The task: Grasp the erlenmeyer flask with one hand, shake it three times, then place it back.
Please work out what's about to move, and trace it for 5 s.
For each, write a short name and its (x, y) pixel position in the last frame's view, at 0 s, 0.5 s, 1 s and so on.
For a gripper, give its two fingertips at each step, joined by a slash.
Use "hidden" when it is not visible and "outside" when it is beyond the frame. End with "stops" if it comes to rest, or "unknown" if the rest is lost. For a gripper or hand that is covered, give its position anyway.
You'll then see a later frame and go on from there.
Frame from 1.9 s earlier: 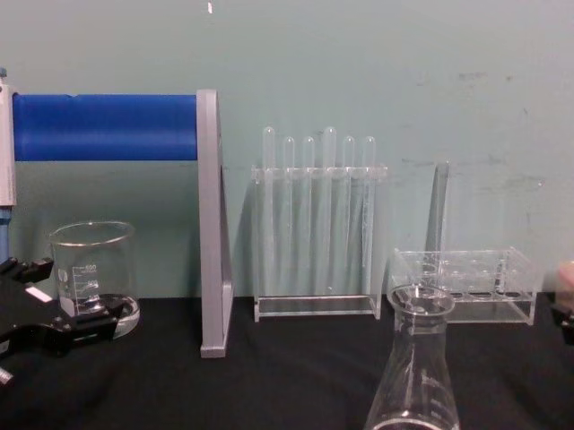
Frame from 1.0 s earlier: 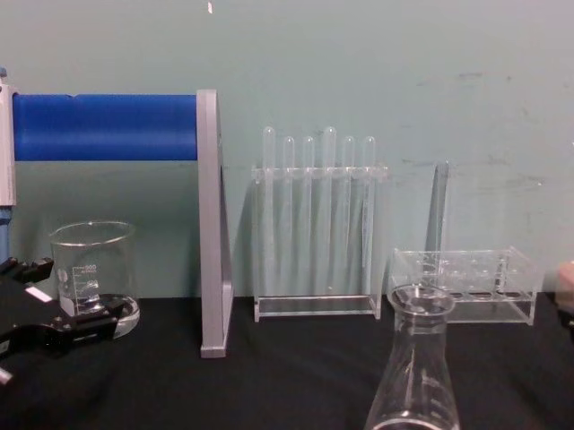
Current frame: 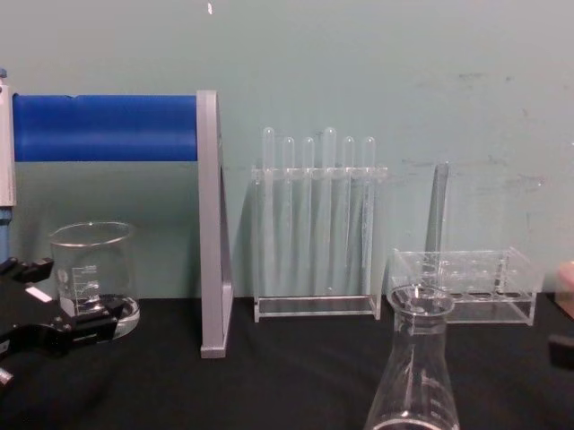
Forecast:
glass erlenmeyer flask: (414, 400) (414, 400) (414, 400) (414, 400) (414, 400) (414, 400) (414, 400) (414, 400) (414, 400) (414, 400) (409, 326)
robot's right gripper: (564, 354)/outside (480, 358)/(522, 306) (421, 352)/(462, 311) (394, 355)/(435, 315) (394, 356)/(435, 316) (393, 360)/(435, 318) (393, 360)/(435, 318) (393, 359)/(434, 318) (402, 348)/(424, 326) (404, 346)/(423, 327) (408, 265)/(430, 252)

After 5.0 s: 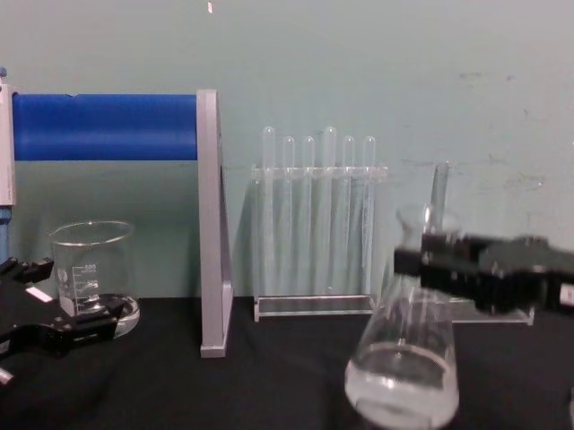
glass erlenmeyer flask: (409, 326) (451, 269) (470, 271) (356, 303) (326, 309) (449, 283) (510, 279) (418, 294) (352, 309) (445, 285) (565, 277)
robot's right gripper: (408, 265)/(430, 252) (447, 208)/(478, 200) (465, 211)/(497, 203) (332, 241)/(362, 226) (287, 252)/(318, 235) (452, 217)/(483, 207) (553, 215)/outside (421, 230)/(452, 219) (326, 250)/(358, 236) (433, 221)/(466, 212) (565, 216)/outside

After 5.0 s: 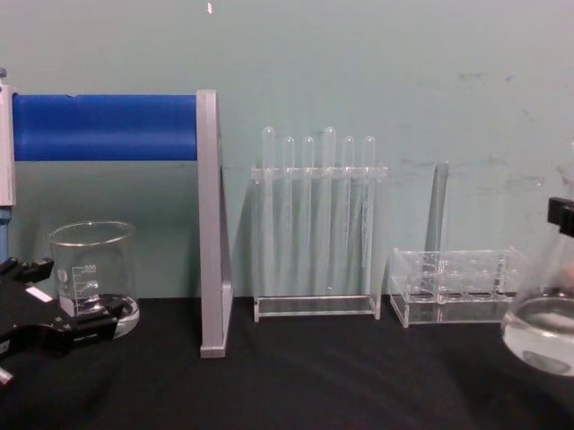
glass erlenmeyer flask: (565, 277) (469, 279) (347, 302) (390, 287) (511, 279) (481, 288) (438, 305) (411, 326) (385, 347) (376, 376) (368, 398)
robot's right gripper: (565, 216)/outside (469, 218)/(503, 211) (318, 243)/(350, 229) (367, 233)/(399, 222) (513, 219)/(547, 212) (506, 224)/(540, 217) (388, 241)/(419, 230) (368, 251)/(397, 238) (375, 278)/(401, 264) (371, 323)/(393, 304) (358, 340)/(379, 319)

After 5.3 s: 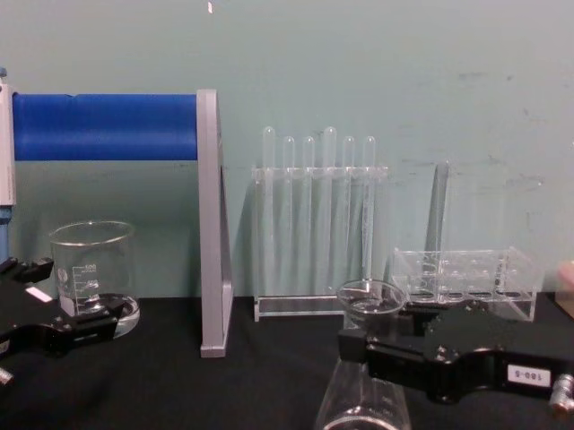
robot's right gripper: (353, 345)/(374, 323) (354, 352)/(375, 331) (361, 353)/(382, 333) (362, 352)/(383, 333) (361, 353)/(383, 334) (353, 361)/(388, 329) (349, 367)/(395, 324) (352, 367)/(398, 323) (411, 385)/(452, 337) (528, 271)/outside (517, 291)/outside

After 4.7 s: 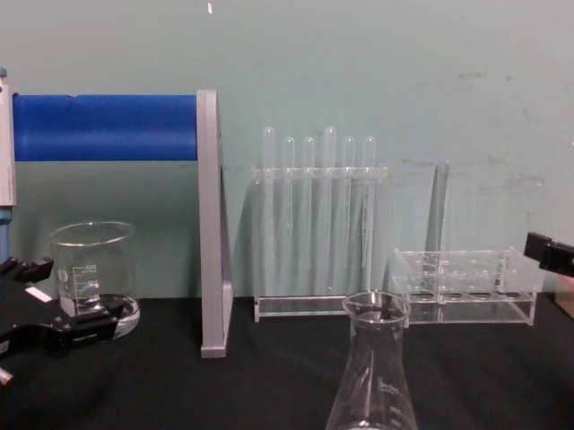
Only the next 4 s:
robot's right gripper: (538, 251)/outside (505, 313)/(572, 300) (501, 320)/(569, 307) stops

